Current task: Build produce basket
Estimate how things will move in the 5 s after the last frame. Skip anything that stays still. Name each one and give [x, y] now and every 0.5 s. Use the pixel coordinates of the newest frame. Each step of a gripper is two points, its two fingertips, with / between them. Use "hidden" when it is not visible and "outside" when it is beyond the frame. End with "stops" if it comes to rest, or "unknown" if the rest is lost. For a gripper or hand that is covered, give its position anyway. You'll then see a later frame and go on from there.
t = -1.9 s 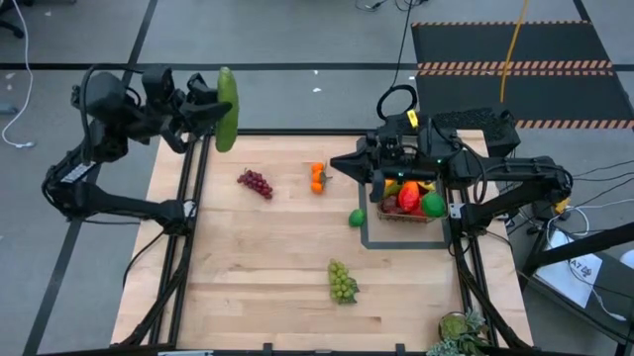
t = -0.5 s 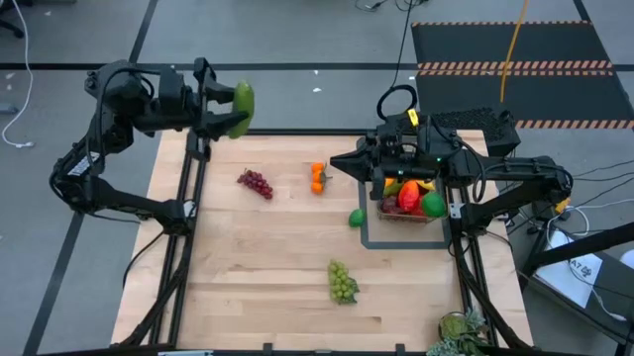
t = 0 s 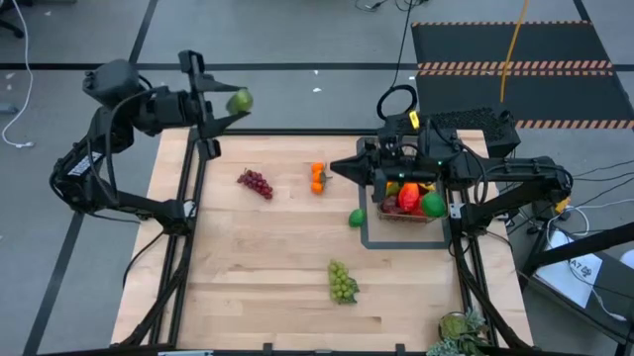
green cucumber: [239, 102] [235, 94] [236, 96] [237, 105] [237, 112] [234, 113] [236, 114] [243, 113] [260, 114] [289, 117] [319, 120]
robot's left gripper: [248, 91]/[251, 113] [241, 82]/[247, 105] [243, 83]/[246, 106] [248, 89]/[243, 103] [252, 98]/[245, 103] [253, 103]/[244, 98] [254, 103]/[246, 98] [258, 102]/[251, 100] [267, 100]/[262, 105] [297, 89]/[290, 95] [338, 104]/[333, 110]
robot's right gripper: [331, 166]/[331, 165] [331, 168]/[331, 167] [331, 168]/[331, 167] [333, 181]/[332, 179] [342, 207]/[341, 205] [346, 214]/[345, 212] [346, 214]/[345, 212] [340, 202]/[339, 200] [334, 164]/[334, 162] [338, 141]/[337, 136] [335, 148]/[331, 132]

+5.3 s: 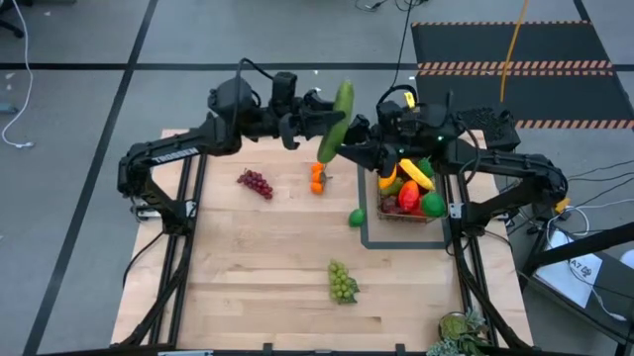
green cucumber: [337, 122] [346, 124] [354, 127] [362, 128] [362, 119] [355, 132] [344, 149] [376, 174] [394, 174] [399, 175] [397, 184]
robot's left gripper: [349, 109]/[345, 116] [351, 107]/[348, 116] [352, 104]/[350, 114] [339, 116]/[343, 128] [312, 121]/[313, 133] [257, 128]/[257, 138] [241, 147]/[242, 156] [239, 159]/[240, 165] [243, 154]/[245, 162] stops
robot's right gripper: [337, 149]/[328, 135] [344, 144]/[337, 136] [353, 141]/[345, 137] [374, 148]/[365, 145] [375, 143]/[366, 140] [350, 120]/[349, 119] [345, 159]/[348, 162] [373, 184]/[380, 185] [396, 175]/[404, 175] [395, 167]/[403, 171] [390, 190]/[398, 194]

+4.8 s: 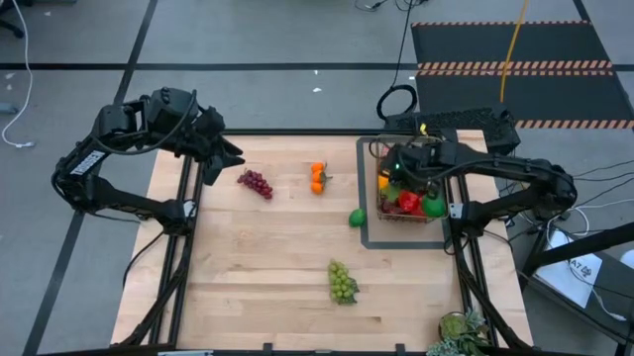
green cucumber: [398, 181] [395, 188] stops
robot's left gripper: [243, 154]/[245, 162] [243, 159]/[245, 167] [244, 168]/[246, 175] [259, 166]/[262, 173] [270, 167]/[274, 173] [269, 172]/[274, 177] [270, 175]/[275, 182] [270, 177]/[275, 183] [271, 171]/[277, 176] [275, 169]/[281, 173] [275, 188]/[280, 193]
robot's right gripper: [392, 183]/[400, 187] [389, 188]/[401, 193] [366, 144]/[373, 150] [338, 137]/[339, 135] [323, 174]/[323, 159] [325, 176]/[323, 158] [340, 187]/[337, 169] [331, 182]/[330, 167] [327, 183]/[327, 170] [328, 185]/[328, 175] [327, 186]/[327, 186]

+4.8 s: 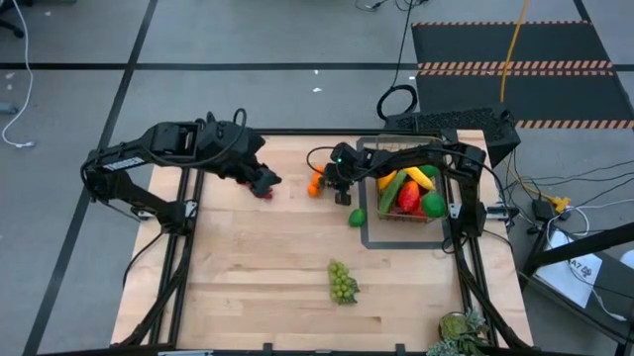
cluster of small oranges: [318, 181] [316, 175] [328, 191] [368, 179] [372, 180] [377, 180] [382, 181] [370, 173] [371, 183] [382, 167] [388, 150]
robot's left gripper: [275, 176]/[281, 180] [275, 198]/[279, 204] [276, 205]/[279, 213] [278, 195]/[281, 204] [278, 184]/[283, 190] [299, 179]/[304, 182] [345, 197]/[346, 202] [345, 200]/[346, 205] [345, 191]/[347, 196] [341, 195]/[343, 199] [340, 186]/[343, 189]
robot's right gripper: [328, 185]/[328, 184] [325, 183]/[325, 183] [335, 206]/[335, 206] [376, 202]/[376, 202] [413, 206]/[413, 206] [427, 218]/[427, 218] [395, 202]/[395, 202] [380, 190]/[380, 190] [381, 199]/[381, 199] [387, 182]/[387, 182] [397, 158]/[397, 157]

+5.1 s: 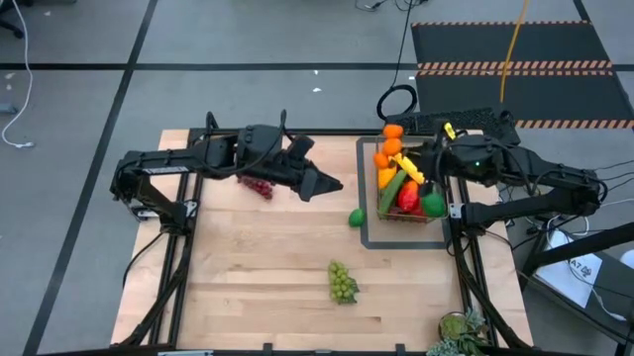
cluster of small oranges: [389, 146] [392, 133] [398, 143] [404, 153] [419, 164] [424, 177] stops
robot's left gripper: [340, 184]/[343, 187] [339, 180]/[342, 185] [335, 186]/[337, 193] [326, 196]/[327, 204] [315, 221]/[314, 230] [318, 205]/[318, 214] [338, 195]/[341, 205] [354, 198]/[362, 222] [352, 207]/[362, 230] [351, 208]/[363, 227] [355, 213]/[362, 223]
robot's right gripper: [399, 151]/[399, 151] [398, 146]/[398, 146] [395, 151]/[395, 151] [406, 173]/[406, 173] [426, 180]/[427, 180] [420, 184]/[427, 185] [420, 178]/[425, 176] [422, 181]/[425, 177] [422, 184]/[425, 179] [422, 190]/[424, 186] [422, 190]/[425, 185]

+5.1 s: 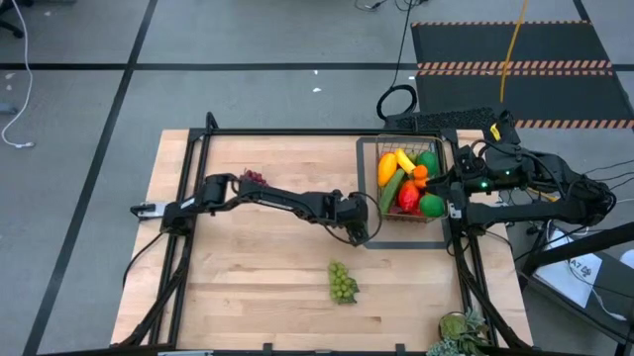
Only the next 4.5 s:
green lime: hidden [356, 193] [319, 155] [282, 129] [262, 125] [257, 123] [257, 125] [257, 126] [257, 123] [257, 121]
robot's left gripper: [355, 213]/[362, 223] [353, 190]/[359, 204] [326, 144]/[332, 160] [288, 125]/[292, 143] [265, 117]/[267, 137] [264, 114]/[268, 139] [263, 114]/[268, 139] [263, 114]/[268, 139] [264, 116]/[267, 138] [266, 123]/[265, 131]
robot's right gripper: [422, 190]/[424, 185] [422, 181]/[425, 176] [414, 168]/[418, 167] [391, 164]/[393, 163] [380, 156]/[378, 153] [379, 156]/[378, 154] [375, 157]/[374, 156] [367, 160]/[367, 159] stops

